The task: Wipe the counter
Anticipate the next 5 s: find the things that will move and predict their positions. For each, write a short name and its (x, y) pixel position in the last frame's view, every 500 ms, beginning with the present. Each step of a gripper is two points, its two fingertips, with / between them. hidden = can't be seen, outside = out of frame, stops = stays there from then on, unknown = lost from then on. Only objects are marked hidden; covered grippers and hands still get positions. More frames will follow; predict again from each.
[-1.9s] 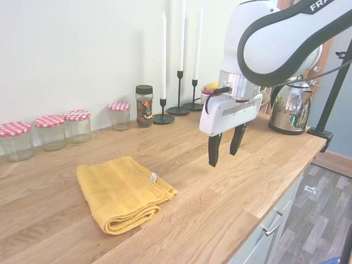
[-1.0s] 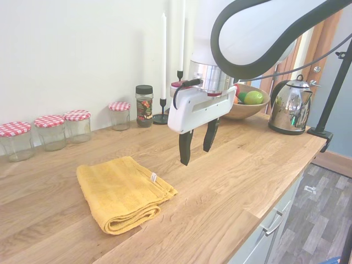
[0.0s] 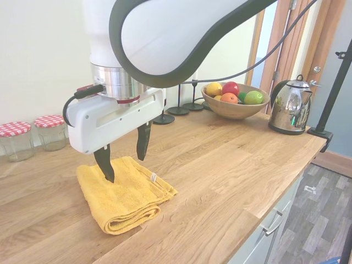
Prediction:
robot gripper: (112, 182)/(141, 160) (105, 196)/(134, 172) (104, 204)/(132, 181) (107, 197)/(128, 181) (112, 189)/(124, 180) (116, 183)/(119, 180) (116, 182)/(118, 180) (114, 180)/(119, 177) (104, 181)/(122, 170) (101, 185)/(127, 168) (103, 187)/(130, 170)

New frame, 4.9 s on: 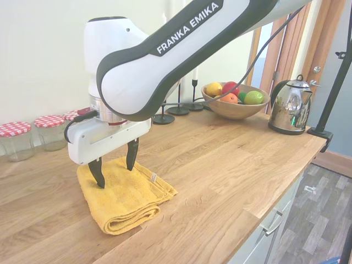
yellow folded towel: (123, 193) (126, 191) (129, 188) (131, 186) (140, 178) (148, 170) (160, 160) (183, 147) (199, 140) (210, 137) (210, 138)
robot gripper: (102, 188)/(130, 170) (107, 185)/(129, 169) (112, 182)/(129, 168) (117, 179)/(129, 166) (127, 171)/(137, 160) (137, 163)/(145, 154) (150, 153)/(157, 146) (174, 142)/(180, 136) (190, 137)/(197, 131) (202, 134)/(208, 129) (201, 135)/(208, 129)

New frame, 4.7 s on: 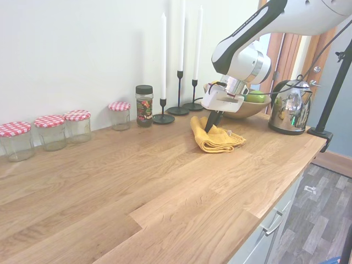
yellow folded towel: (215, 136) (207, 140) (199, 143) (178, 154) (157, 168) (137, 182) (113, 200) (105, 206) (105, 206) (106, 205) (113, 201)
robot gripper: (206, 133)/(213, 128) (198, 136)/(205, 130) (190, 139)/(197, 133) (169, 149)/(176, 142) (147, 161)/(155, 152) (126, 173)/(133, 163) (102, 188)/(109, 177) (96, 192)/(103, 181) (94, 194)/(108, 179) (93, 193)/(119, 178) (103, 188)/(133, 171)

